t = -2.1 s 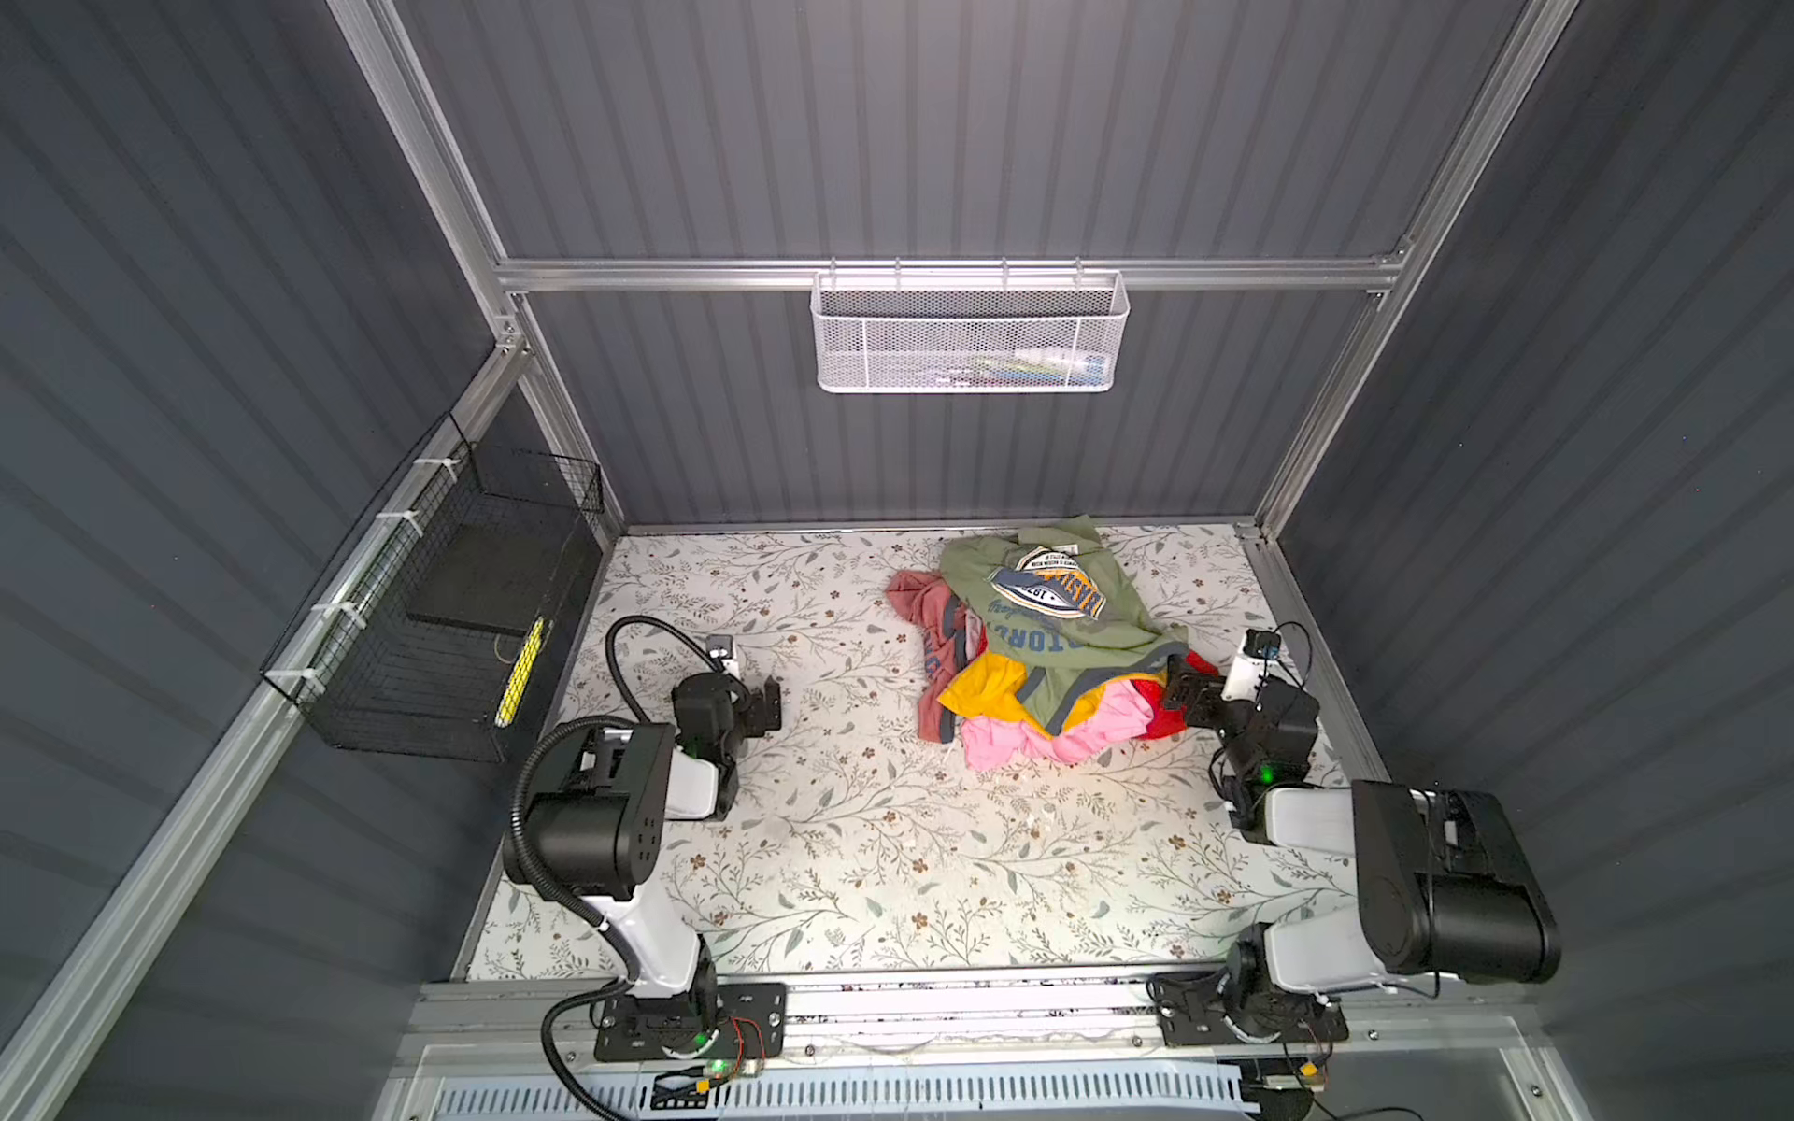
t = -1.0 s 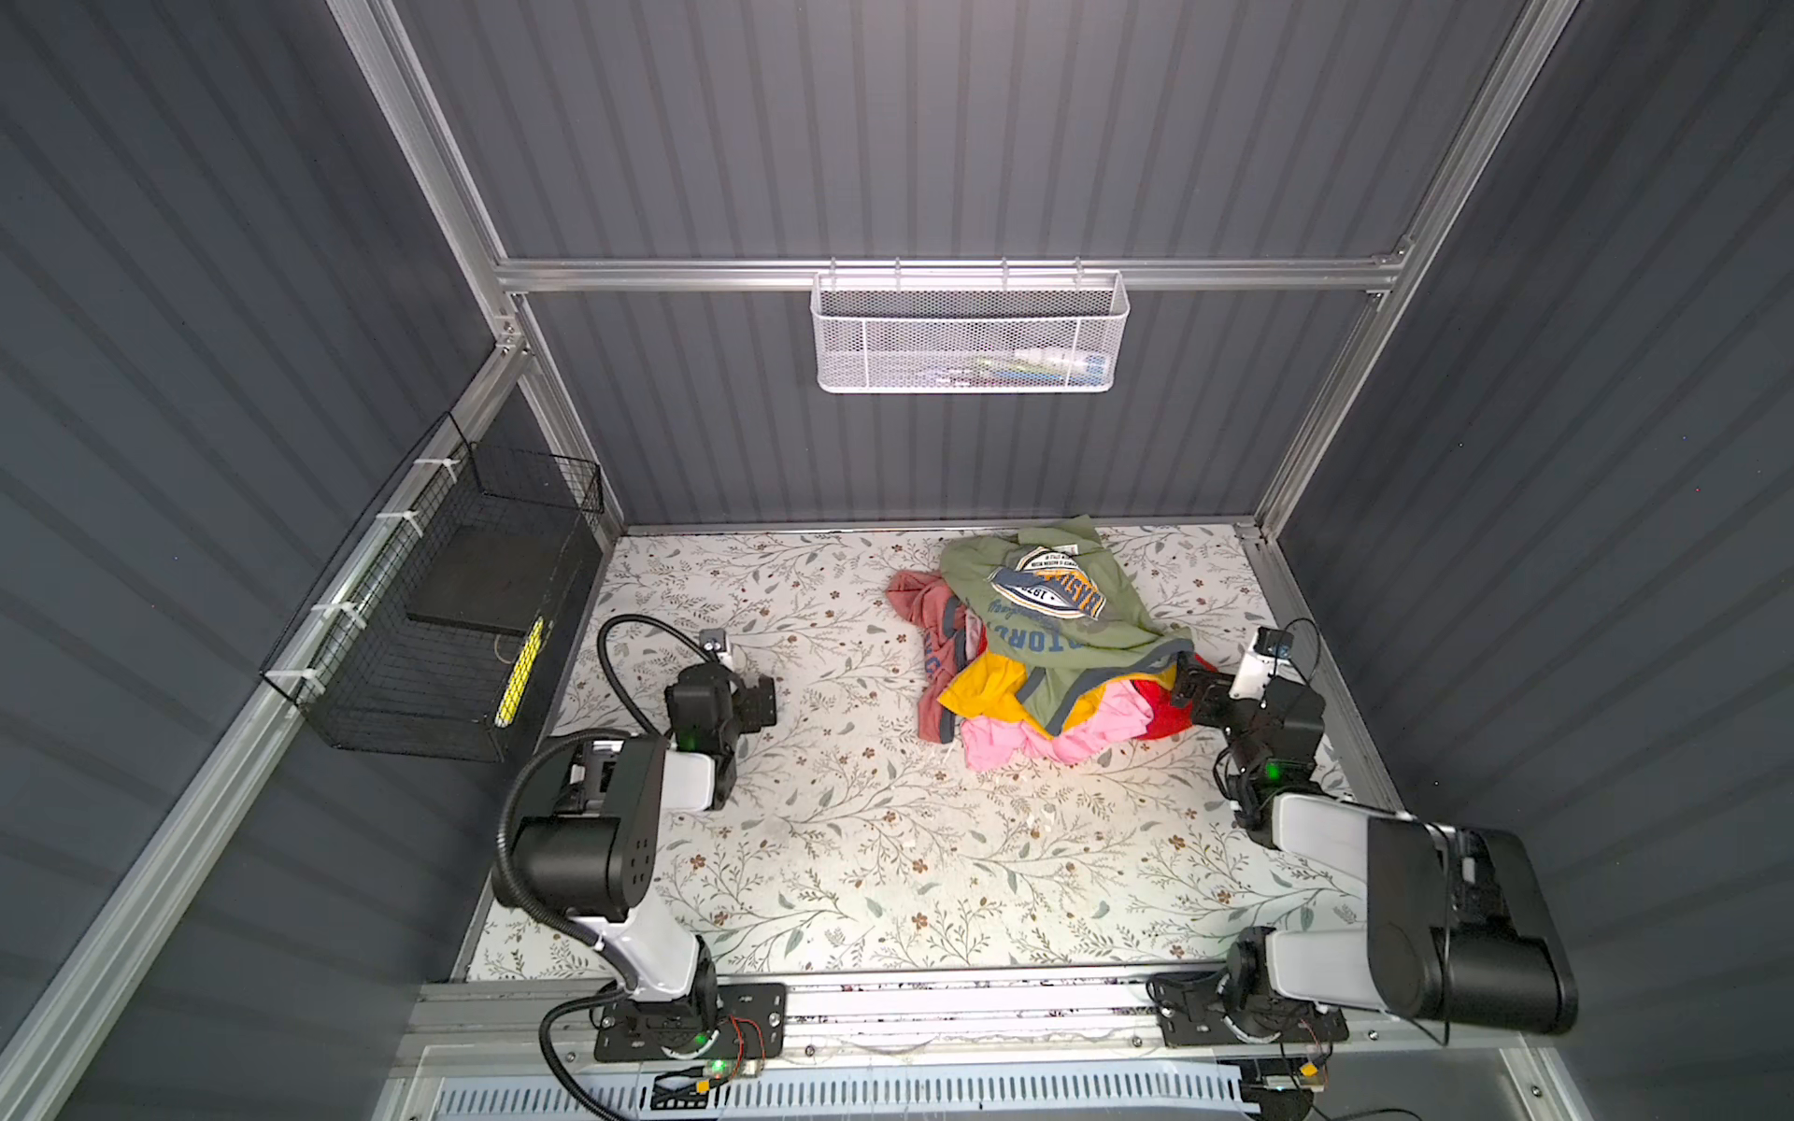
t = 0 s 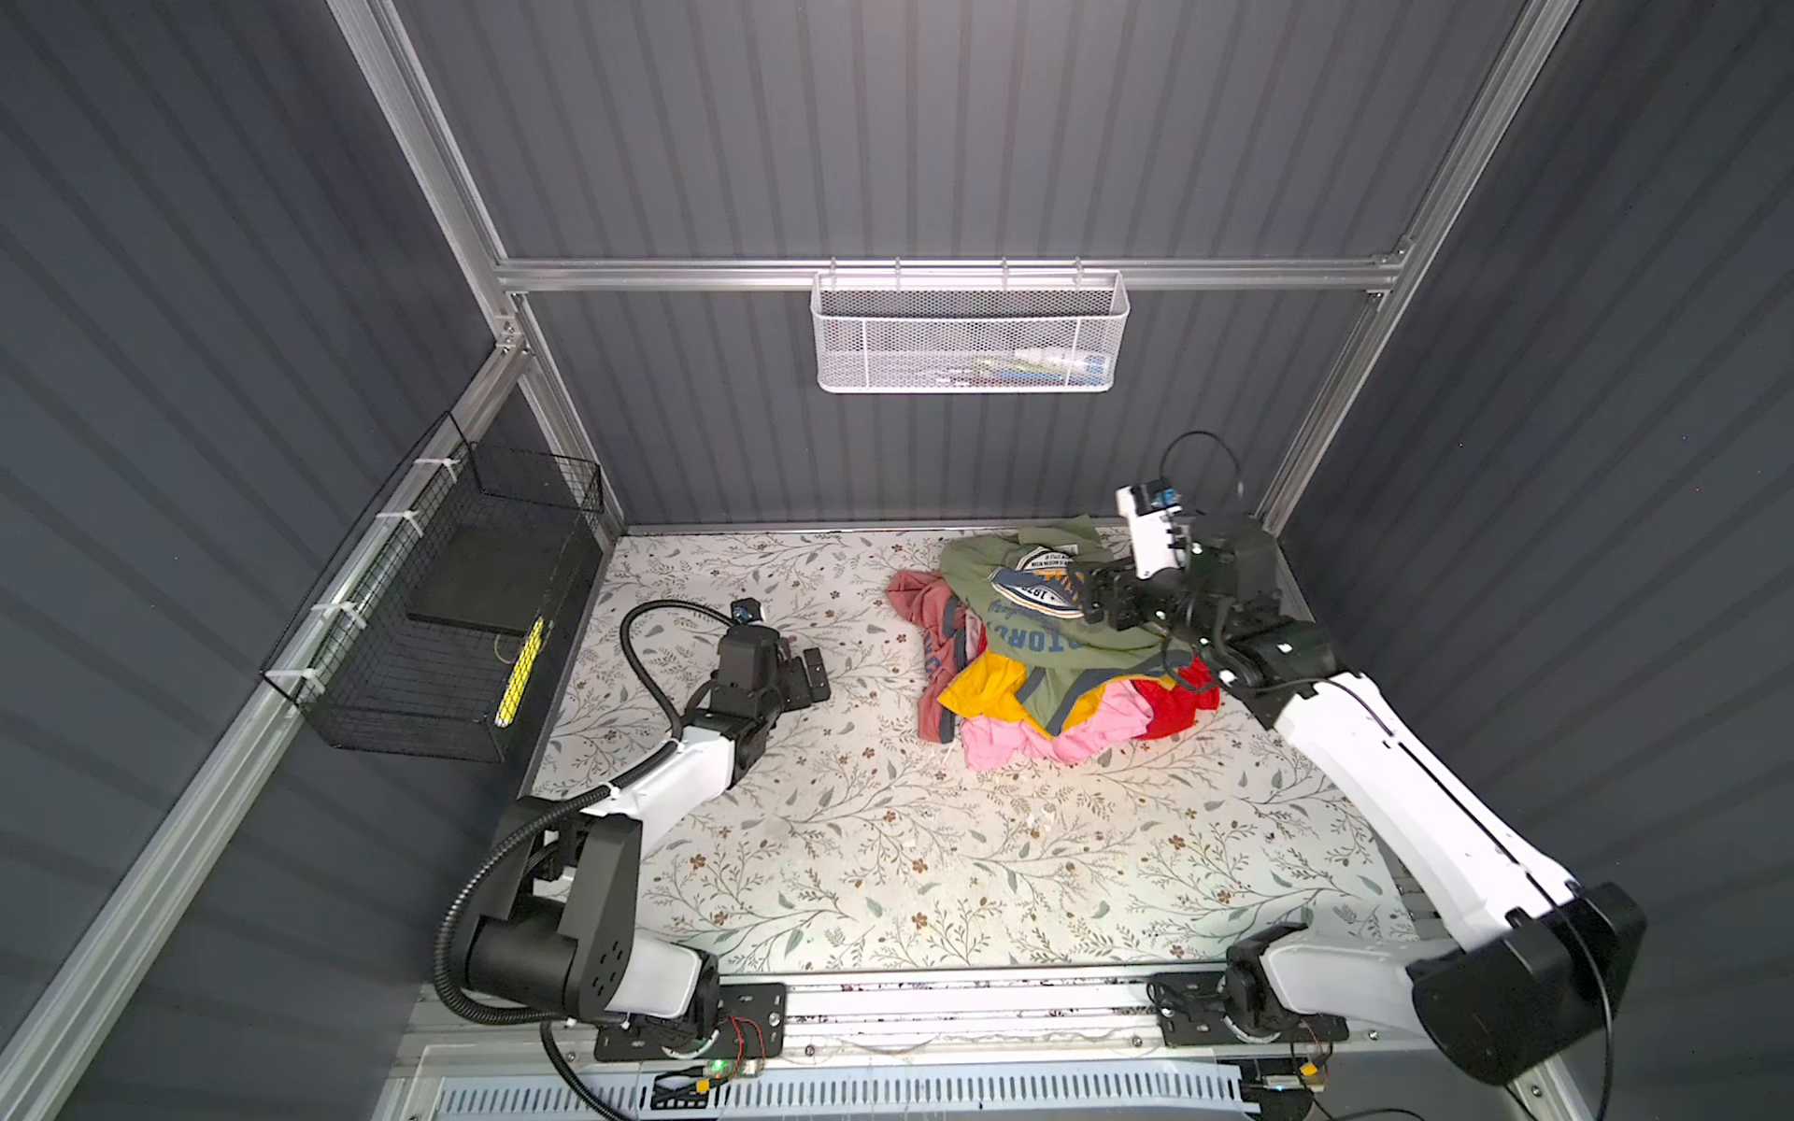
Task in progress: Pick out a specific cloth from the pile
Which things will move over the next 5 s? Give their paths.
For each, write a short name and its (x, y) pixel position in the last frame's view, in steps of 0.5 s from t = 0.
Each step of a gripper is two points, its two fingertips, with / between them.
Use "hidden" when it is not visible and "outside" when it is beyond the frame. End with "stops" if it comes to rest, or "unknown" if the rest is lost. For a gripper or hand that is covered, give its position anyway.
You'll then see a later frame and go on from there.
faded red printed shirt: (942, 642) (942, 642) (942, 642) (939, 642) (930, 627) (923, 617) (974, 628) (989, 636) (987, 651) (967, 633) (879, 590)
robot's left gripper: (754, 671)/(818, 658) (815, 684)/(875, 676) (772, 696)/(836, 681) (759, 710)/(825, 694) (758, 713)/(824, 698) (768, 710)/(833, 697) (787, 689)/(850, 677) (924, 592)/(986, 608) (1008, 582)/(1063, 607) (976, 541)/(978, 542) (848, 489)/(850, 490)
robot's right gripper: (1068, 567)/(1125, 549) (932, 648)/(968, 613) (909, 681)/(929, 655) (933, 683)/(939, 676) (938, 631)/(938, 631) (973, 554)/(974, 554) (1062, 485)/(1063, 484) (1072, 493)/(1073, 493) (1045, 518)/(1046, 518) (1035, 533)/(1079, 523) (1040, 544)/(1102, 530)

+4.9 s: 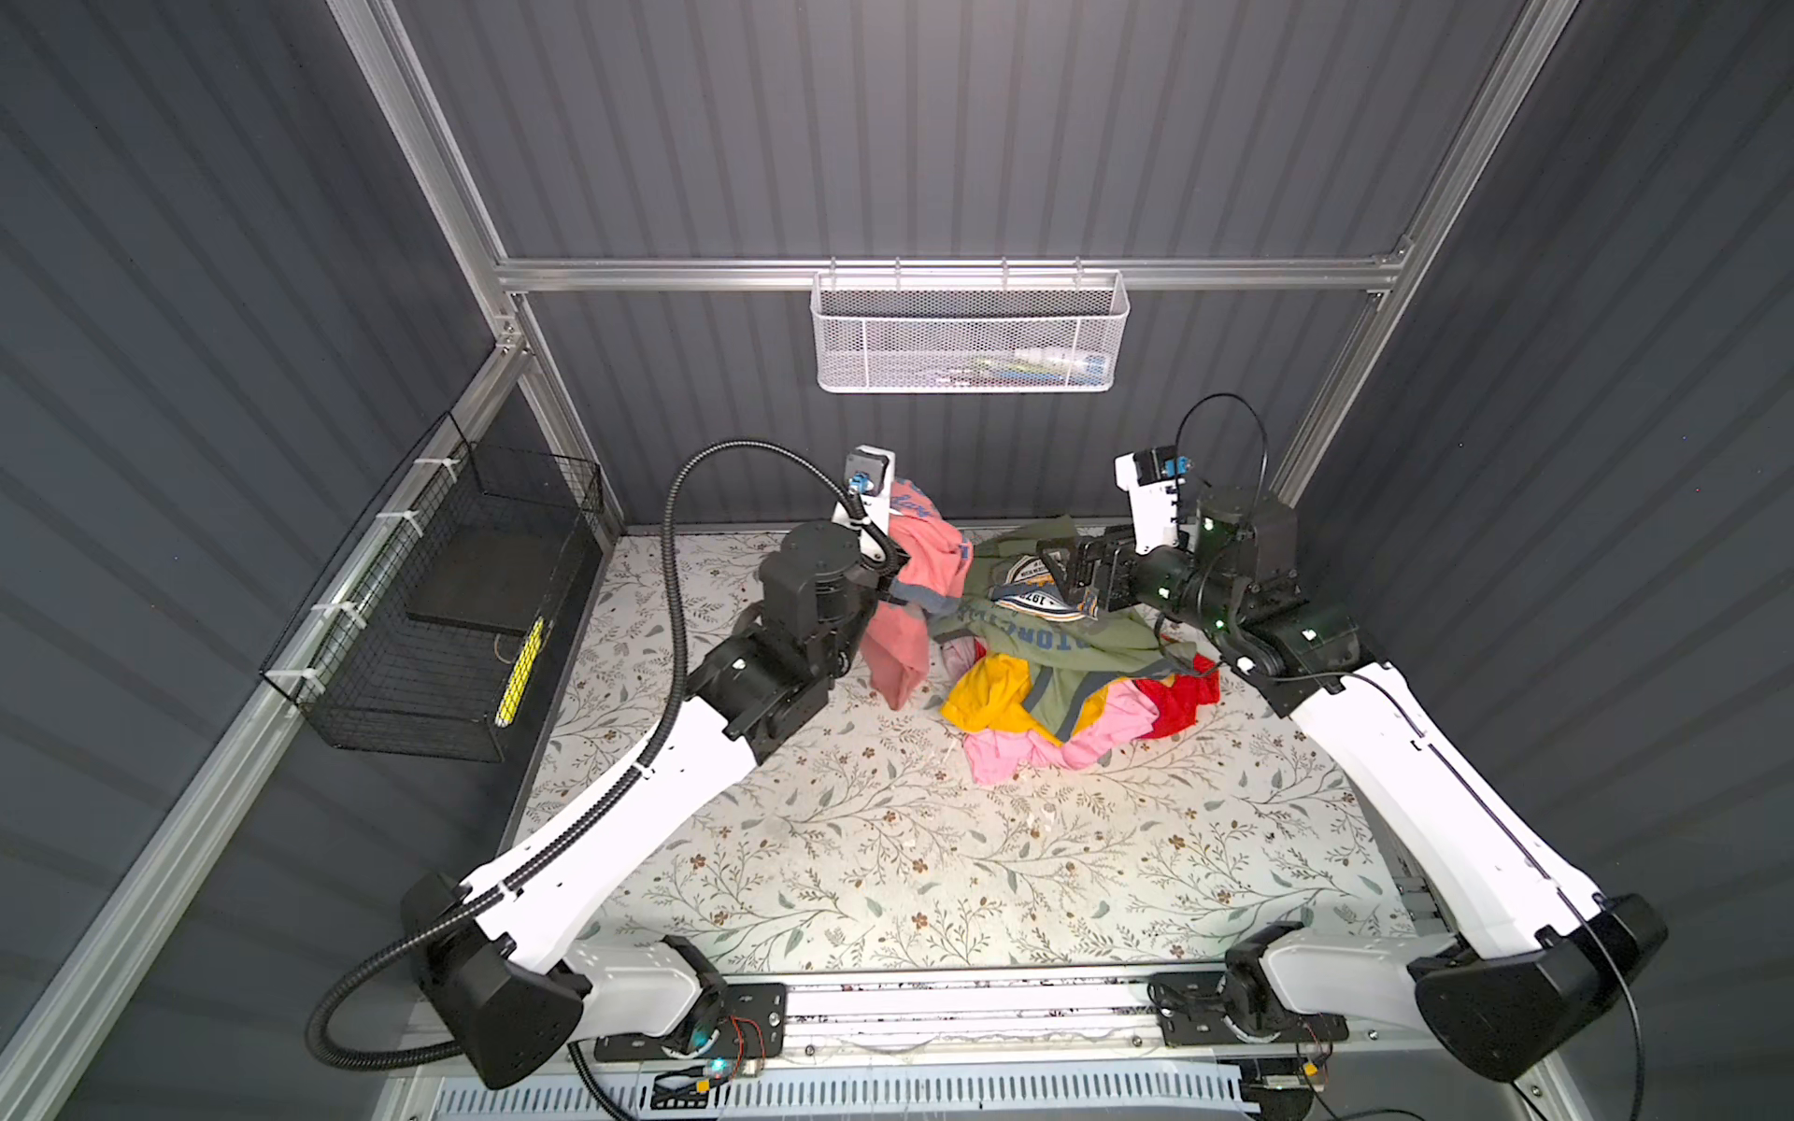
faded red printed shirt: (908, 589) (762, 594) (746, 633) (778, 534) (777, 626) (782, 675) (793, 687) stops
robot's left gripper: (880, 500)/(884, 500) (742, 501)/(744, 501) (710, 520)/(712, 520) (727, 433)/(729, 432) (728, 600)/(730, 600) (764, 629)/(766, 629) (753, 666)/(799, 672) (736, 635)/(798, 636) (788, 662)/(851, 664) (794, 662)/(852, 665) (789, 671)/(817, 674)

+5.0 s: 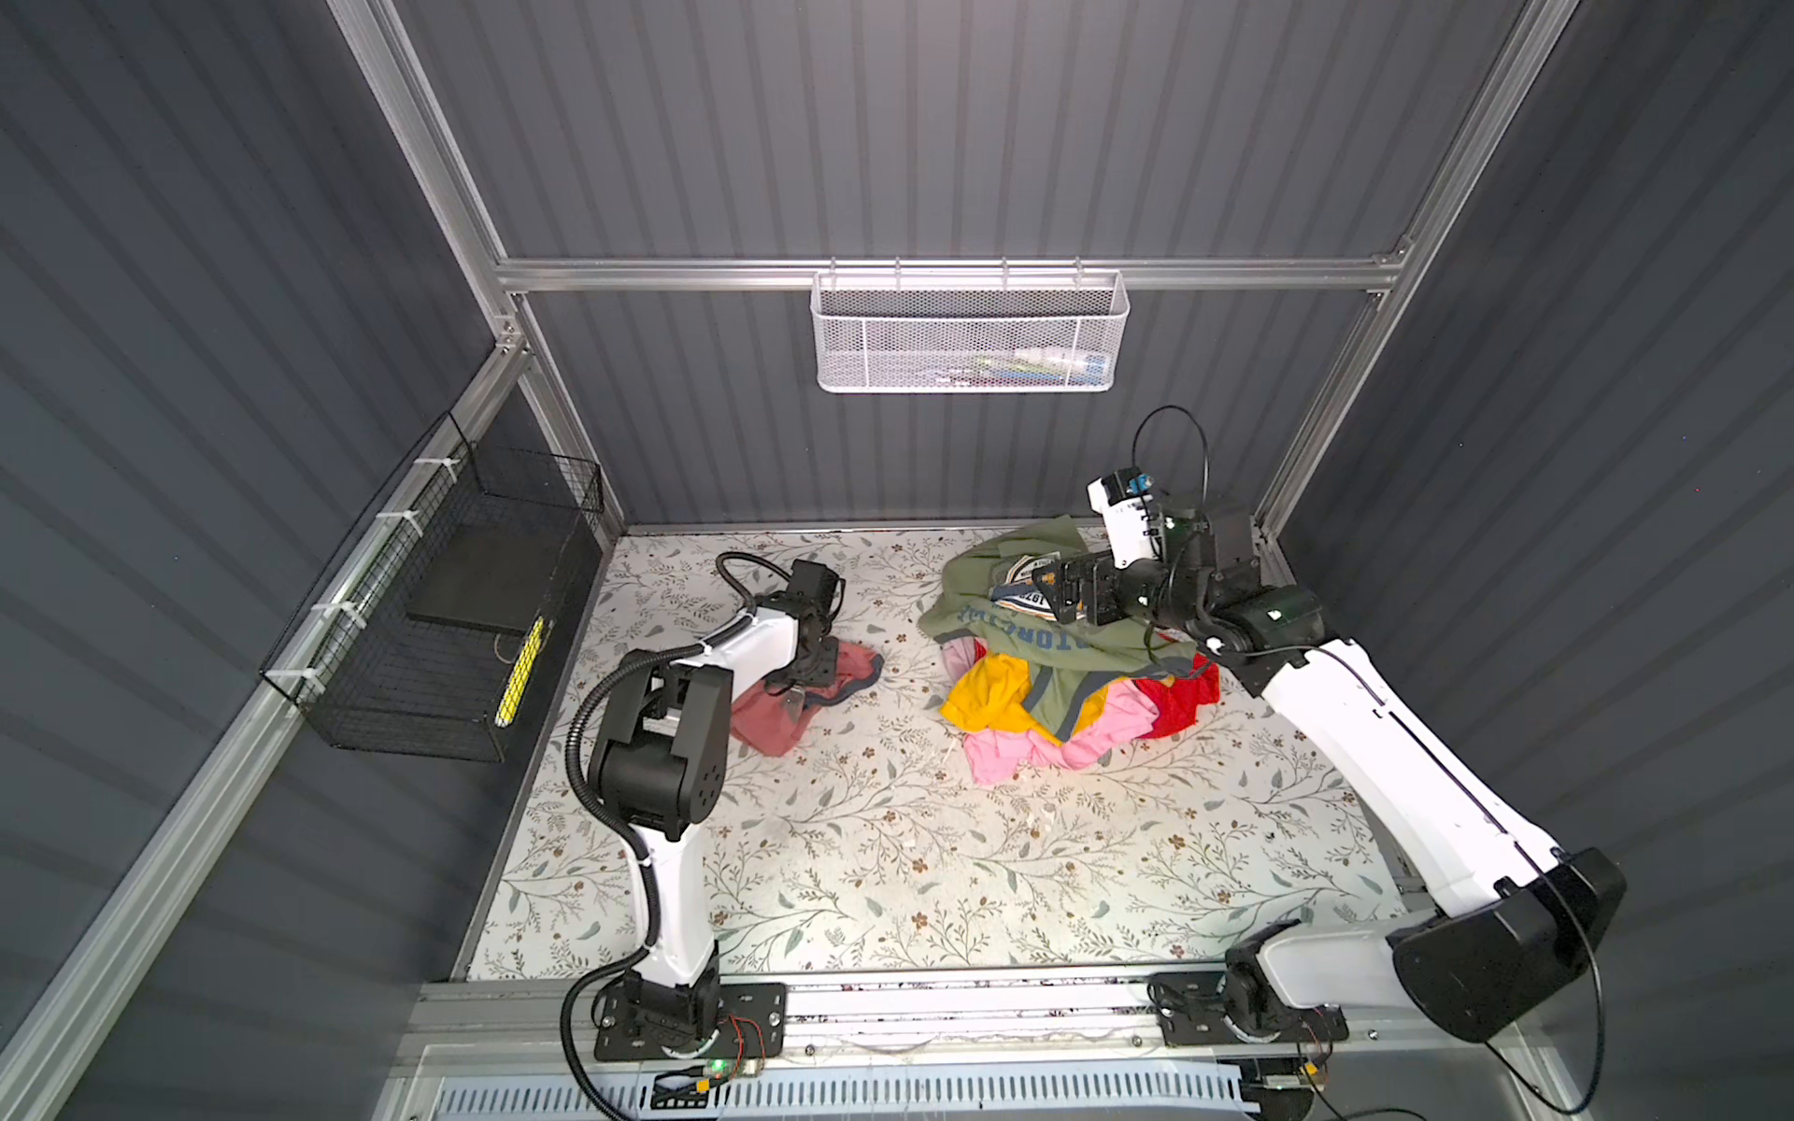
faded red printed shirt: (796, 689) (790, 689) (802, 653) (774, 560) (773, 516) (776, 600) (763, 641) (765, 637) (765, 641) (765, 620) (763, 612)
robot's left gripper: (789, 671)/(817, 674) (796, 662)/(798, 662) (789, 615)/(791, 615) (746, 500)/(748, 500) (745, 451)/(747, 451) (755, 568)/(757, 568) (728, 626)/(741, 626) (702, 643)/(759, 645) (735, 635)/(778, 634) (771, 638)/(795, 638) (762, 626)/(800, 630)
robot's right gripper: (1034, 575)/(1097, 557) (1035, 577)/(1097, 558) (1022, 586)/(1077, 563) (1019, 588)/(1072, 565) (1017, 587)/(1070, 567) (1016, 587)/(1069, 569) (1006, 595)/(1057, 579) (1010, 594)/(1064, 577) (1015, 595)/(1071, 578) (1034, 598)/(1095, 579) (1038, 607)/(1099, 589)

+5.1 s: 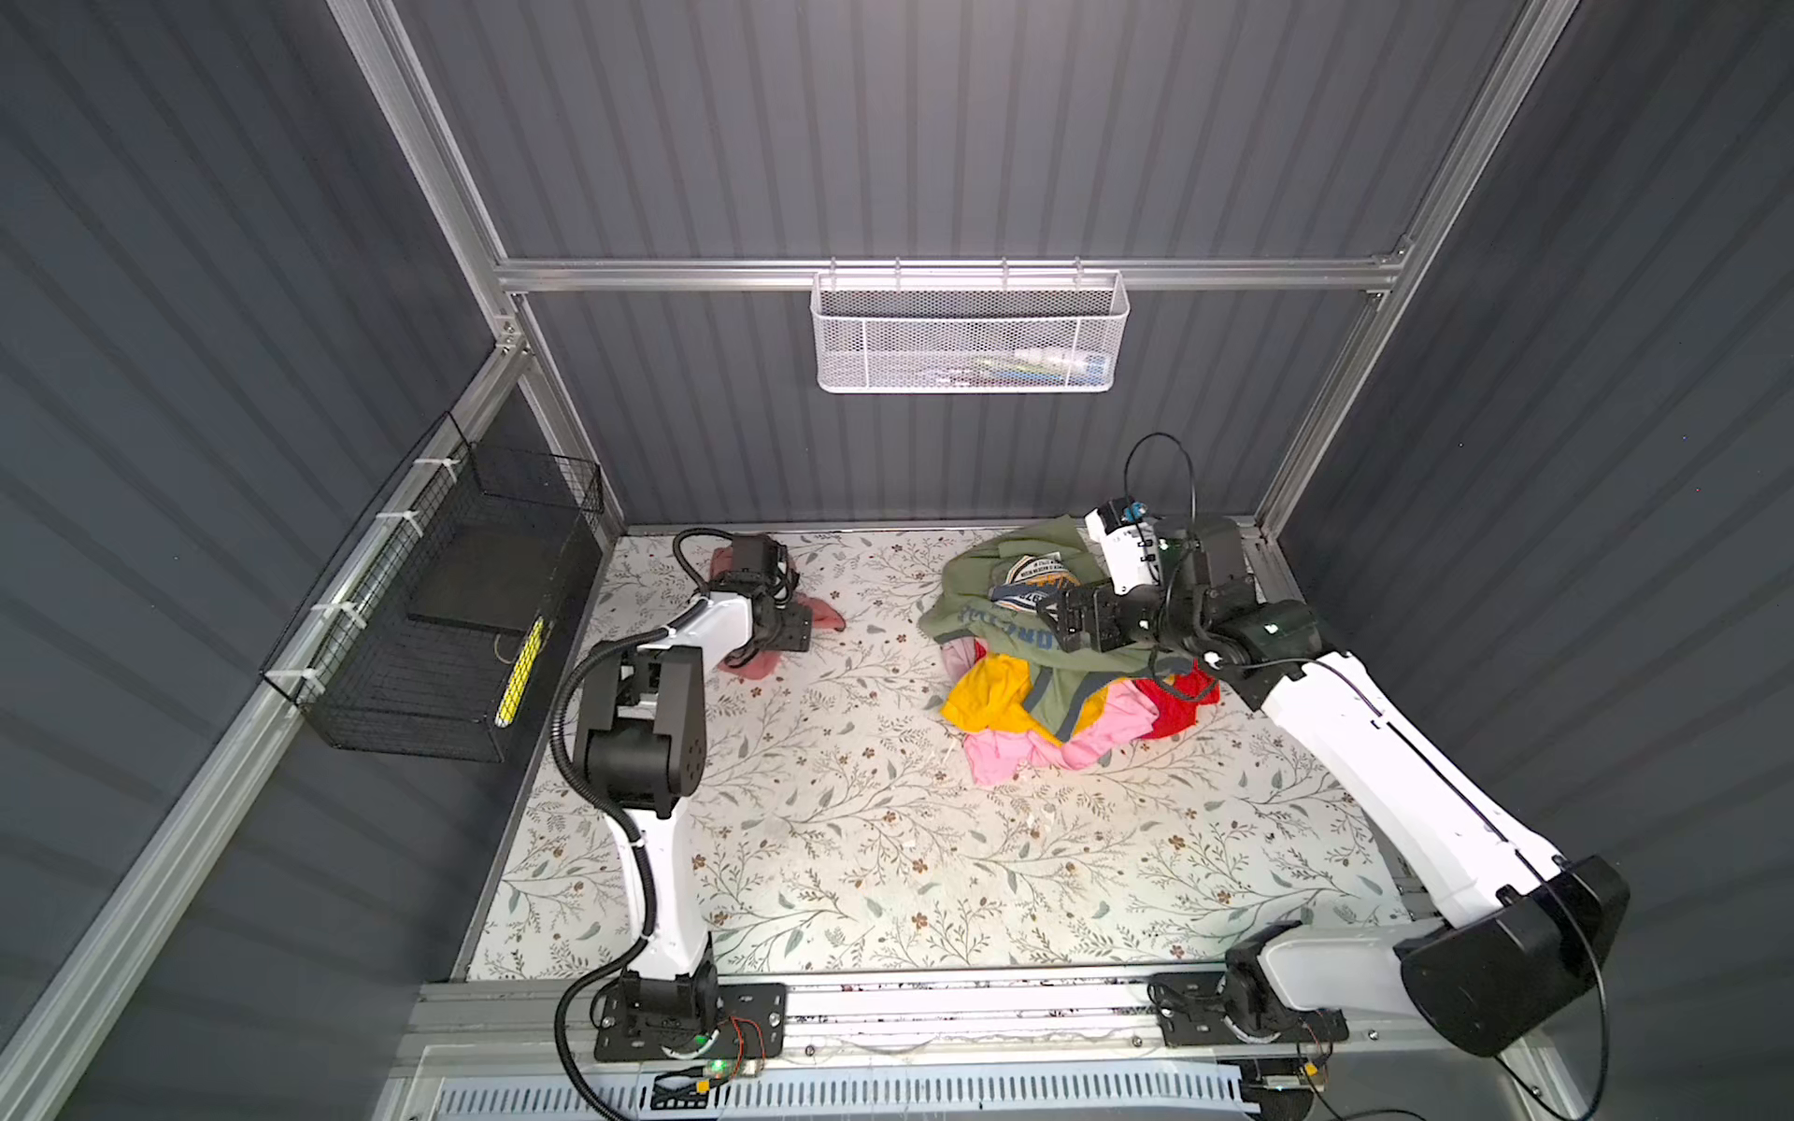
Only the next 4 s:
robot's left gripper: (755, 627)/(800, 631) (708, 609)/(776, 608) (678, 689)/(748, 681) (670, 696)/(740, 684) (668, 699)/(737, 686) (670, 689)/(739, 678) (689, 690)/(755, 683) stops
robot's right gripper: (1039, 606)/(1101, 589) (1092, 617)/(1161, 600) (1155, 702)/(1226, 703) (1158, 666)/(1227, 669) (1190, 663)/(1259, 676) (1168, 670)/(1234, 677) (1163, 660)/(1227, 663) stops

